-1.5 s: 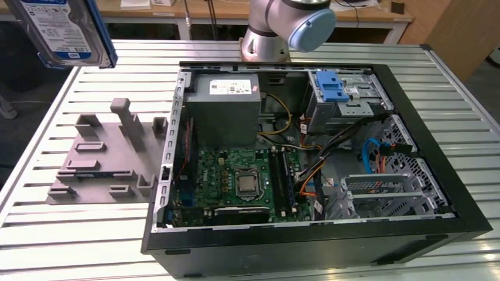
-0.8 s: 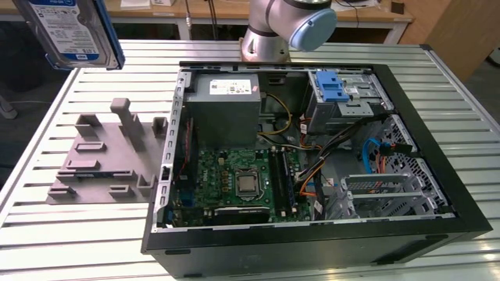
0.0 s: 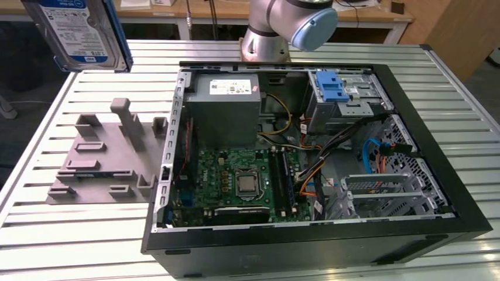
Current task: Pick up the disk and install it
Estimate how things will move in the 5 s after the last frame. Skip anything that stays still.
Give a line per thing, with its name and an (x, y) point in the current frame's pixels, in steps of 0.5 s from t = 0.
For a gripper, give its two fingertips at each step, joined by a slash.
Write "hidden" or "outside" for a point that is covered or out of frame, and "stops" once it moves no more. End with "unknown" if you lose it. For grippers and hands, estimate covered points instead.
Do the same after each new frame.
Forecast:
hard drive in blue caddy: (79, 32) (84, 33) (90, 35) (96, 36) (101, 38) (105, 39) (110, 40) (115, 42) (121, 43) (126, 44) (132, 46)
gripper: outside/(37, 6) outside/(43, 8) outside/(49, 9) (63, 1)/(54, 11) (68, 3)/(60, 12) (74, 4)/(66, 14) (80, 5)/(72, 15) (85, 7)/(78, 17) (91, 8)/(84, 19) (96, 10)/(89, 20) (102, 11)/(95, 22)

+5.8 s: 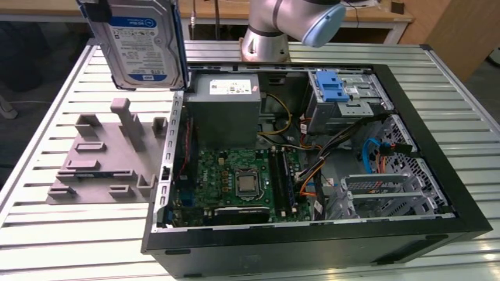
hard drive in blue caddy: (141, 48) (151, 48) (161, 49) (171, 50) (182, 51) (189, 52) (196, 53) (200, 55) (202, 57) (210, 59) (222, 59)
gripper: (111, 14)/(105, 24) (117, 15)/(111, 26) (127, 16)/(121, 27) (144, 17)/(139, 28) (155, 19)/(151, 30) (162, 20)/(158, 31) (169, 22)/(166, 33) (175, 24)/(172, 35) (175, 27)/(172, 39) (181, 29)/(178, 42) (195, 30)/(193, 42)

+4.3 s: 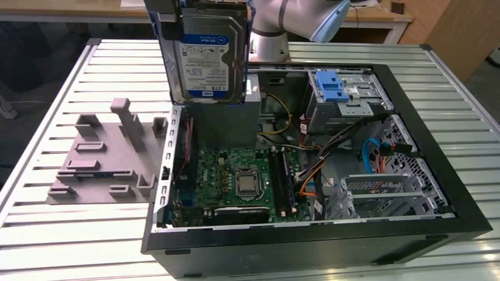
hard drive in blue caddy: (205, 59) (217, 59) (229, 59) (239, 59) (244, 59) (249, 59) (253, 60) (256, 60) (258, 60) (260, 61) (262, 63)
gripper: (177, 29)/(175, 41) (189, 30)/(187, 42) (204, 30)/(202, 42) (215, 31)/(214, 43) (220, 31)/(220, 43) (223, 31)/(223, 43) (227, 31)/(227, 43) (230, 32)/(230, 44) (233, 32)/(233, 44) stops

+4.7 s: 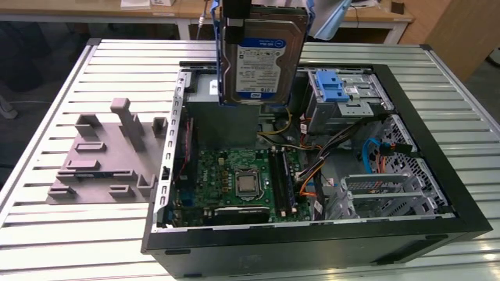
hard drive in blue caddy: (261, 61) (262, 64) (264, 68) (265, 71) (266, 75) (273, 81) (281, 84) (289, 86) (295, 89) (300, 92) (306, 94)
gripper: (235, 32)/(235, 44) (235, 33)/(236, 45) (236, 35)/(236, 47) (236, 41)/(237, 54) (239, 46)/(240, 60) (244, 51)/(245, 65) (251, 54)/(252, 68) (259, 56)/(261, 70) (267, 57)/(269, 71) (274, 58)/(277, 73) (279, 62)/(282, 77)

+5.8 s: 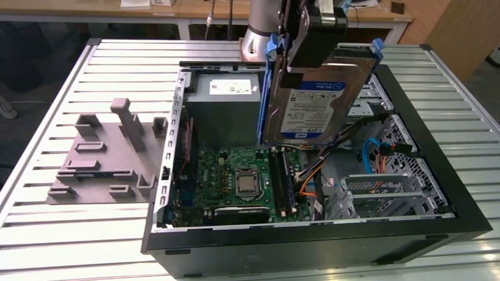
hard drive in blue caddy: (315, 101) (319, 106) (324, 111) (329, 116) (336, 119) (343, 122) (349, 125) (354, 129) (358, 132) (363, 135) (366, 138)
gripper: (285, 69)/(289, 85) (289, 74)/(293, 91) (293, 79)/(297, 96) (297, 84)/(301, 101) (307, 86)/(312, 103) (315, 89)/(320, 107) (319, 94)/(325, 113) (324, 100)/(330, 119) (330, 103)/(337, 123) (338, 104)/(345, 123) (339, 108)/(346, 127)

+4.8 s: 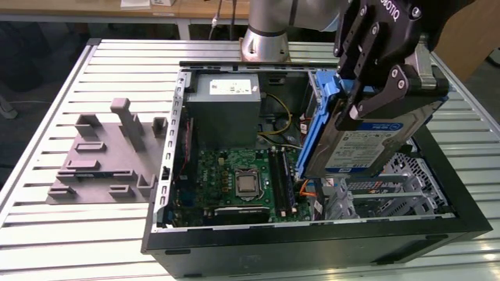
hard drive in blue caddy: (366, 137) (368, 139) (373, 142) (381, 144) (402, 149) (409, 149) (411, 150) (416, 150) (424, 149) (426, 149) (428, 151)
gripper: (338, 106)/(345, 125) (339, 110)/(346, 130) (341, 112)/(349, 132) (350, 114)/(358, 134) (371, 121)/(381, 141) (379, 121)/(389, 141) (381, 121)/(391, 141) (386, 121)/(397, 141) (395, 121)/(406, 141) (399, 122)/(409, 141) (400, 123)/(411, 142)

